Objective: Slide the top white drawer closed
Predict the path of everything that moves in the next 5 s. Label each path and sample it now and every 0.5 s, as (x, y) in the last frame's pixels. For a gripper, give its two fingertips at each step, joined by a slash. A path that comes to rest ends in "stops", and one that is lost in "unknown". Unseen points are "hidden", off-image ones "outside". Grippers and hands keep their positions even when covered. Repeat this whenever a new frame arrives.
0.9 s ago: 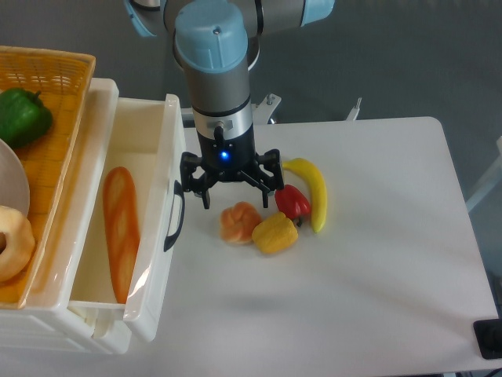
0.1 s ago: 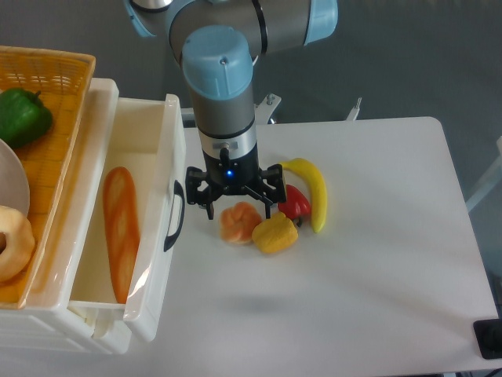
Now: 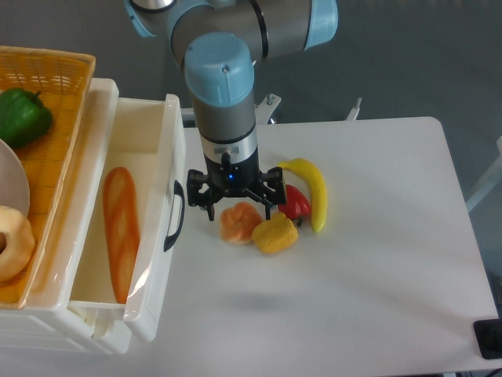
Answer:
white drawer with black handle: (132, 214) (132, 214) (132, 214) (132, 214) (132, 214) (128, 213) (123, 212) (118, 211) (111, 210) (104, 209) (97, 208)
baguette: (122, 232) (122, 232) (122, 232) (122, 232) (122, 232) (117, 231) (111, 231) (104, 230) hidden hidden hidden
gripper: (267, 215)/(215, 217) (265, 225)/(216, 226) (291, 227)/(243, 230) (279, 240)/(234, 243) (258, 242)/(214, 242) (242, 241)/(197, 240) (239, 240)/(193, 238) (229, 238)/(183, 235) (214, 240)/(169, 235) (205, 241)/(159, 235) (203, 242)/(156, 236)

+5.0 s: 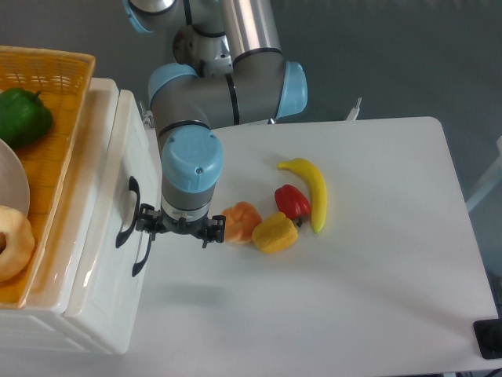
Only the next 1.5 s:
gripper: (203, 242)/(156, 236) (203, 243)/(156, 236) (210, 244)/(163, 238) (288, 239)/(241, 229)

